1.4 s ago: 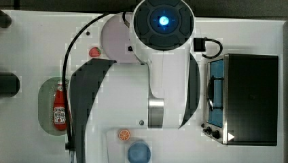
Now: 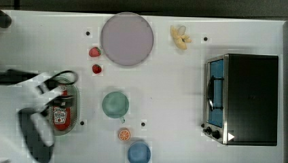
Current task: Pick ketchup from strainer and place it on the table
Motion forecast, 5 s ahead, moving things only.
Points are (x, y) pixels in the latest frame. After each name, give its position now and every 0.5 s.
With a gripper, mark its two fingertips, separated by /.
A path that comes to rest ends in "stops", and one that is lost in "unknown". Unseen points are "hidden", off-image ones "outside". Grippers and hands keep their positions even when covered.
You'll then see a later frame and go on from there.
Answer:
red ketchup bottle: (62, 107) (62, 107) (62, 107) (62, 107) (61, 107) (57, 105) (38, 93) (58, 71) hidden hidden hidden
gripper: (66, 99)/(40, 94) (38, 112)/(12, 114) (58, 114)/(35, 116) (67, 116)/(47, 115) (68, 115)/(54, 115) (62, 117)/(48, 116) (36, 111)/(18, 107) (48, 87)/(31, 80) (117, 67)/(103, 58) (162, 73)/(148, 64) (159, 85)/(146, 77)

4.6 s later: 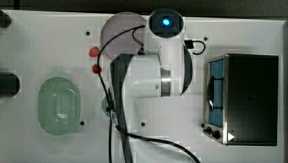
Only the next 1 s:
gripper: (164, 74)/(150, 65) (157, 87)/(145, 80) (156, 99)/(138, 92)

